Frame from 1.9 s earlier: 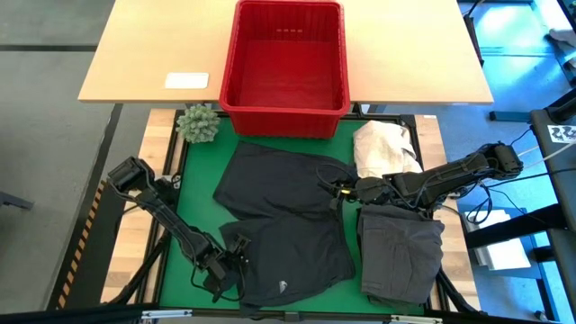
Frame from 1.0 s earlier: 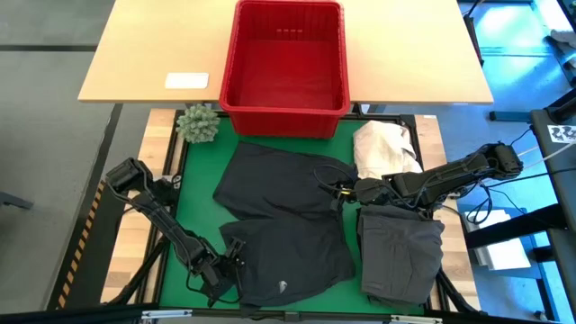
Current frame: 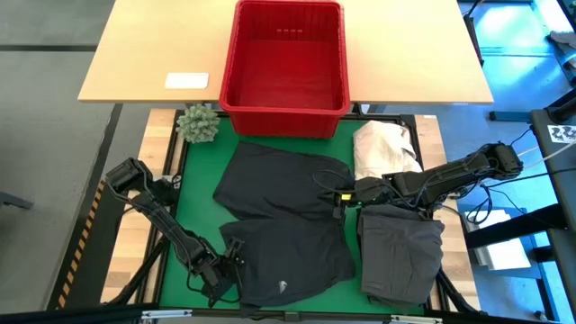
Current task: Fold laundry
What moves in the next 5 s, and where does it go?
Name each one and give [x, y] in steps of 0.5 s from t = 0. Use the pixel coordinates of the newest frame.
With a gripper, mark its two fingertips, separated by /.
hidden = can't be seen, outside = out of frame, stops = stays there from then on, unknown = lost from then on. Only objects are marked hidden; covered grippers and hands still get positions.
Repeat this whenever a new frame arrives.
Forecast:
left gripper: [250, 262]/[241, 278] [250, 263]/[240, 279] [249, 262]/[239, 278] [248, 260]/[240, 276] [248, 258]/[240, 275] [246, 256]/[240, 272] [241, 249]/[237, 265] [242, 247]/[237, 264] [245, 250]/[239, 266] stops

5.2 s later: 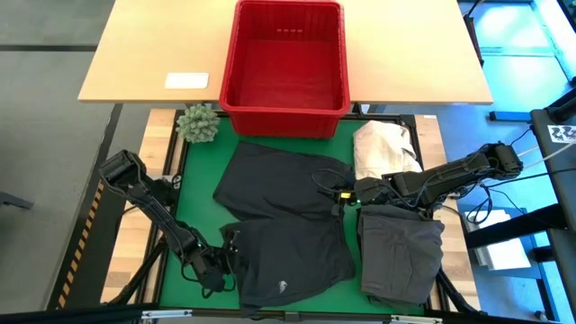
left gripper: [247, 255]/[243, 265] [246, 258]/[244, 263] [246, 258]/[244, 262] [246, 258]/[244, 262] [246, 258]/[244, 262] [244, 259]/[242, 263] [241, 259]/[239, 264] [237, 257]/[234, 264] [233, 256]/[229, 267] stops
right gripper: [328, 198]/[328, 202] [328, 198]/[328, 202] [319, 213]/[322, 223] [310, 229]/[315, 244] [309, 236]/[313, 253] [313, 235]/[316, 251] [316, 234]/[317, 247] [317, 237]/[318, 244] stops

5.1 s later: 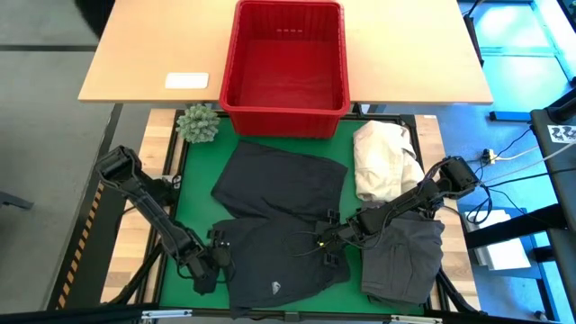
black shorts: [279, 225] [279, 225] [279, 225] [279, 225] [277, 226] [273, 227] [271, 228] stops
left gripper: [230, 252]/[226, 269] [233, 249]/[230, 266] [234, 252]/[231, 267] [233, 254]/[231, 262] [230, 255]/[229, 259] [224, 257]/[223, 261] [220, 257]/[219, 261] [220, 257]/[219, 260] [217, 257]/[216, 261] [215, 257]/[214, 262] [216, 256]/[213, 264]
right gripper: [318, 238]/[319, 242] [318, 238]/[319, 242] [318, 238]/[319, 242] [318, 238]/[319, 242] [318, 238]/[319, 243] [318, 238]/[319, 244] [313, 236]/[315, 251] [315, 263]/[320, 279] [319, 269]/[322, 280] [321, 268]/[323, 275] [320, 266]/[322, 273]

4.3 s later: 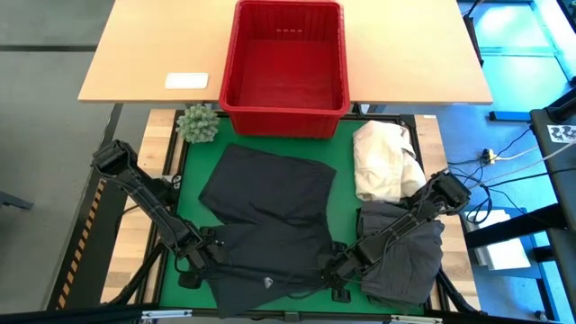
left gripper: [215, 257]/[214, 261] [216, 257]/[213, 263] [216, 256]/[212, 265] [217, 264]/[211, 277] [218, 286]/[211, 302] [224, 298]/[216, 316] [227, 303]/[219, 318] [228, 304]/[223, 315] [229, 305]/[226, 311] [229, 305]/[228, 309] [225, 309]/[223, 312]
right gripper: [321, 269]/[323, 275] [320, 267]/[322, 274] [319, 264]/[321, 273] [317, 264]/[319, 274] [312, 266]/[316, 281] [316, 271]/[322, 287] [319, 275]/[325, 288] [323, 274]/[326, 282] [326, 272]/[328, 276] [327, 271]/[328, 274] [322, 279]/[324, 282]

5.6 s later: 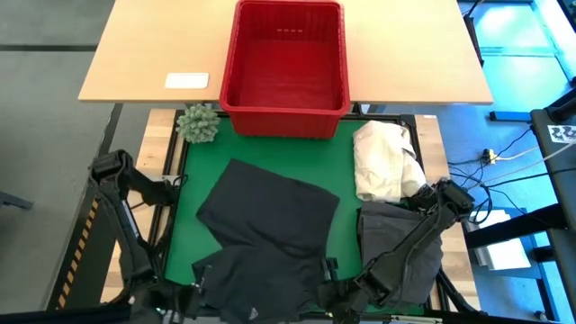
black shorts: [266, 247] [266, 238] [266, 230] [266, 221] [266, 215] [266, 209] stops
left gripper: [217, 308]/[216, 311] [219, 280]/[218, 283] [221, 251]/[220, 255] [225, 217]/[225, 221] [237, 181]/[237, 184] [245, 165]/[246, 169] [242, 159]/[242, 162] [242, 161]/[242, 165] [248, 167]/[248, 171] [254, 160]/[256, 169] [254, 165]/[255, 180]
right gripper: [311, 293]/[312, 297] [313, 273]/[314, 277] [315, 254]/[315, 257] [317, 234]/[317, 238] [323, 216]/[322, 220] [324, 207]/[323, 211] [323, 205]/[322, 208] [323, 204]/[322, 208] [323, 204]/[322, 208] [323, 204]/[321, 211] [322, 204]/[317, 217]

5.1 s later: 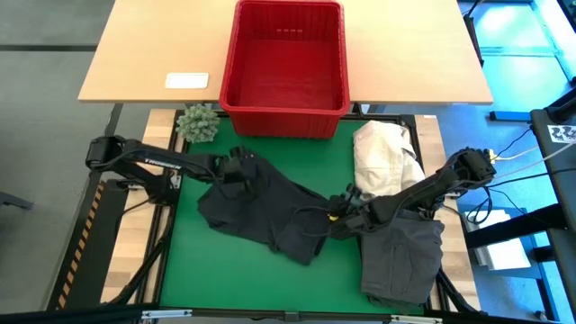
left gripper: [254, 167]/[254, 183] [247, 195]/[242, 212] [244, 208]/[238, 223] [236, 210]/[231, 224] [235, 213]/[231, 222] [234, 216]/[232, 221] [235, 217]/[233, 221] [235, 216]/[231, 225] [236, 214]/[230, 227] [236, 216]/[231, 230] [237, 218]/[231, 232]
right gripper: [322, 203]/[316, 219] [320, 202]/[314, 219] [304, 222]/[303, 239] [304, 234]/[304, 250] [306, 238]/[305, 248] [307, 242]/[307, 247] [309, 242]/[309, 246] [309, 242]/[309, 248] [306, 237]/[308, 250] [298, 218]/[301, 234] [295, 200]/[295, 217]

